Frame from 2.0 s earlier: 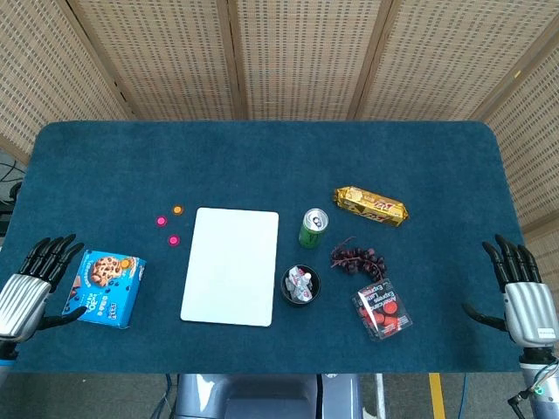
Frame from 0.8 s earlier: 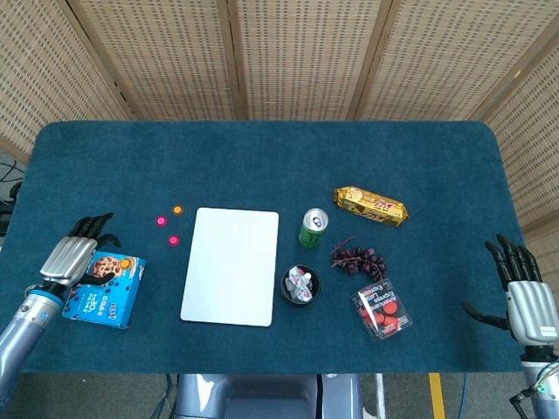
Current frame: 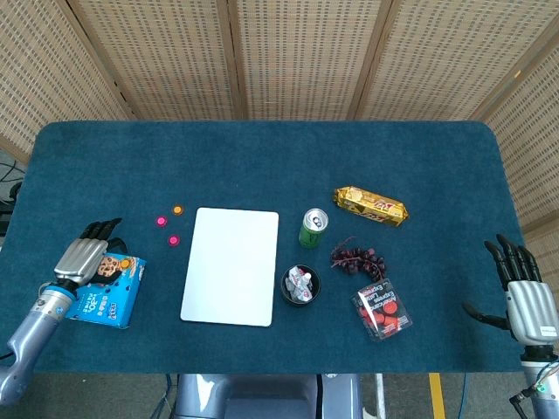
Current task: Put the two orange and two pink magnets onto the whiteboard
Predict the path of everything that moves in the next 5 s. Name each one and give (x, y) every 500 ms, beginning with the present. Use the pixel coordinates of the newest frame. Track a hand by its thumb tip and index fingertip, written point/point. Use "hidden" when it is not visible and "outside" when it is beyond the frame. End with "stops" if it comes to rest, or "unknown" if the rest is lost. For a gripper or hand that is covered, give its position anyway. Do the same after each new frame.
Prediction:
orange round magnet: (126, 264) (126, 264) (126, 262) (154, 265) (205, 288) (214, 299) stops
left robot hand: (120, 272)/(126, 253) (125, 272)/(130, 256) (126, 270)/(129, 255) (153, 274)/(158, 260) (202, 297)/(212, 277) (201, 293)/(217, 261) (172, 253)/(178, 233) (166, 247)/(171, 230) (169, 249)/(172, 233) (172, 249)/(175, 233) (174, 249)/(176, 234)

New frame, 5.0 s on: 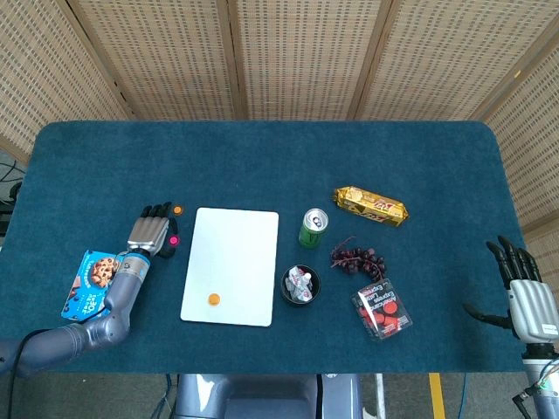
pink round magnet: (174, 240) (175, 243) (197, 244) (216, 252) stops
orange round magnet: (177, 209) (177, 209) hidden (177, 209) (177, 209) (177, 209) (177, 209) (178, 210) (180, 210) (217, 242) (230, 287)
left robot hand: (174, 249)/(176, 234) (176, 251)/(176, 237) (195, 252)/(199, 235) (204, 253)/(210, 224) (175, 224)/(178, 198) (171, 218)/(172, 198) (177, 218)/(177, 201) (179, 218)/(179, 202) (181, 219)/(182, 204) (217, 251)/(221, 236) (228, 295)/(235, 282)

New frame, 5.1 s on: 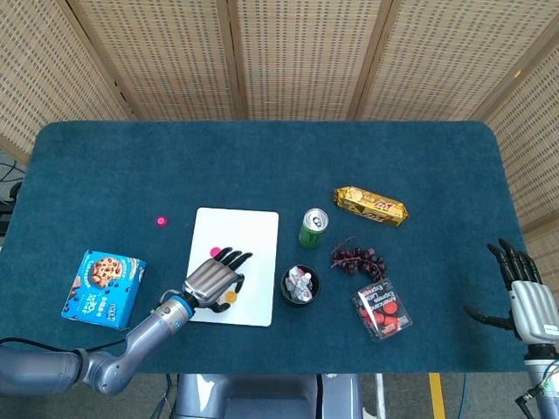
pink round magnet: (162, 221) (162, 221) (162, 221) (162, 221) hidden (162, 221) (162, 221) (161, 221) (164, 222) (185, 226) (228, 249)
left robot hand: (229, 305)/(237, 292) (230, 307)/(238, 294) (232, 309)/(239, 295) (231, 309)/(245, 288) (194, 253)/(203, 233) (168, 226)/(171, 209) (162, 226)/(163, 210) (161, 229)/(162, 215) (163, 229)/(163, 215) (183, 234)/(186, 220) (226, 256)/(231, 243)

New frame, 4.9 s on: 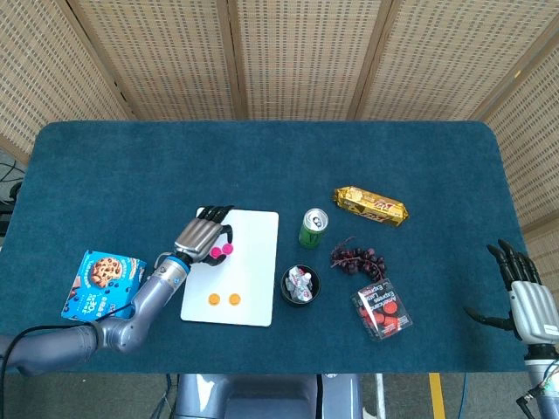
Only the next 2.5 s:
left robot hand: (224, 256)/(230, 243) (230, 258)/(234, 245) (230, 259)/(234, 246) (231, 258)/(236, 244) (231, 259)/(241, 236) (170, 259)/(178, 198)

